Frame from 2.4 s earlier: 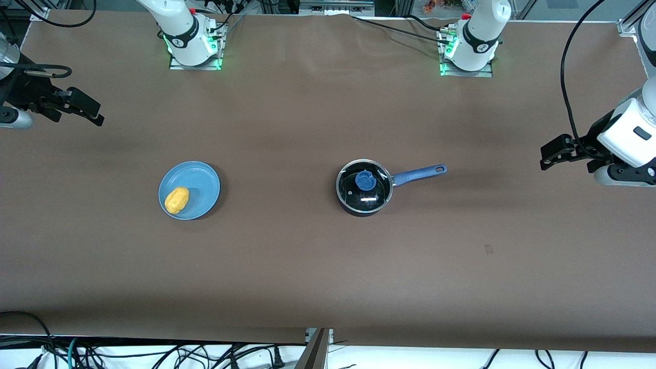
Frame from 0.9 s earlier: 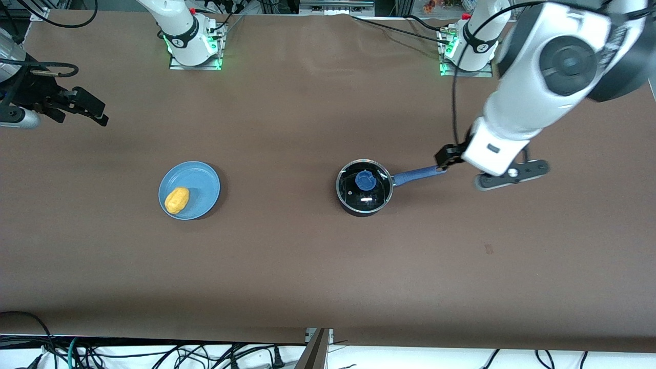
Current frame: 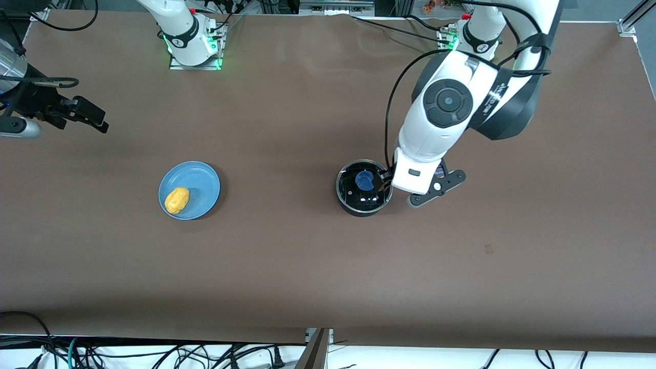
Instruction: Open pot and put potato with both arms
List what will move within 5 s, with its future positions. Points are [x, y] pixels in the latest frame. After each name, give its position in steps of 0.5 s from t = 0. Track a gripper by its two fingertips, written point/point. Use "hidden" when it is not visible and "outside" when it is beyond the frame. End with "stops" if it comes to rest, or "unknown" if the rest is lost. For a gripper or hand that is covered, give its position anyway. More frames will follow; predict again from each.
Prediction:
yellow potato: [177, 200] [177, 200] [177, 200] [177, 200] [177, 200] [177, 200] [177, 200] [177, 200] [177, 200] [174, 201] [160, 199]
robot's left gripper: [382, 187]/[412, 171] [366, 184]/[394, 170] [358, 184]/[385, 171] [352, 181]/[379, 170] [350, 183]/[377, 172] [350, 184]/[376, 173] [349, 182]/[373, 172] [351, 182]/[371, 174] stops
robot's right gripper: [66, 126]/[105, 130] [75, 135]/[113, 138] [77, 139]/[114, 140] [83, 148]/[119, 149] [92, 162]/[127, 163] [105, 175]/[138, 176] [136, 196]/[166, 198] [159, 200]/[184, 203] [166, 200]/[184, 203] [165, 202]/[181, 204] [150, 202]/[167, 204]

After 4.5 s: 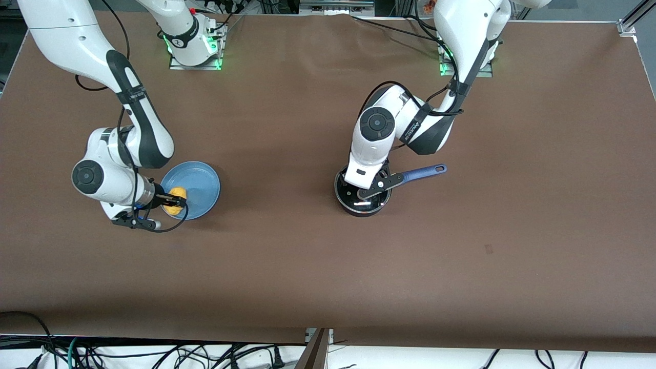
yellow potato: [175, 201] [161, 200] [143, 186] [152, 178] [200, 177] [278, 185] [342, 181] [366, 190] [372, 199] stops
glass lid with blue knob: [362, 186] [362, 186] [368, 189] [394, 192] [436, 189] [489, 193] [503, 196] [498, 200] [503, 196] [496, 194] [497, 192]
robot's left gripper: [354, 181]/[368, 175] [355, 182]/[368, 176] [360, 184]/[373, 180] [384, 183]/[398, 179] [426, 179]/[441, 177] [485, 183]/[500, 182] [495, 186]/[510, 186] [491, 190]/[505, 190] [497, 187]/[512, 187] [490, 185]/[503, 186] [492, 182]/[505, 184]
robot's right gripper: [165, 202]/[181, 204] [150, 202]/[168, 204] [130, 188]/[150, 191] [138, 181]/[158, 183] [188, 177]/[208, 183] [262, 184]/[278, 193] [337, 177]/[348, 189] [349, 168]/[365, 186] [309, 186]/[329, 205] [237, 186]/[261, 205] [135, 148]/[168, 158]

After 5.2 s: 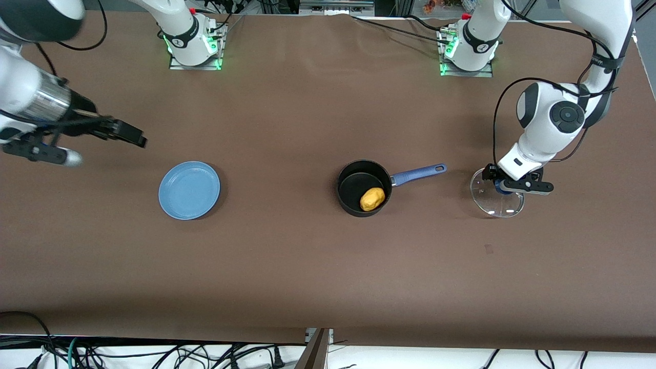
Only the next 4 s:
robot's left gripper: [492, 184]/[505, 185] [486, 187]/[498, 188] [481, 186]/[505, 189] [482, 188]/[510, 190] [487, 187]/[515, 190] [499, 176]/[532, 179] [529, 112]/[570, 115] [525, 127]/[565, 131] [546, 144]/[586, 149]
robot's right gripper: [107, 136]/[141, 143] [78, 123]/[116, 128] [66, 125]/[107, 129] [57, 126]/[100, 130] [65, 123]/[106, 126] stops

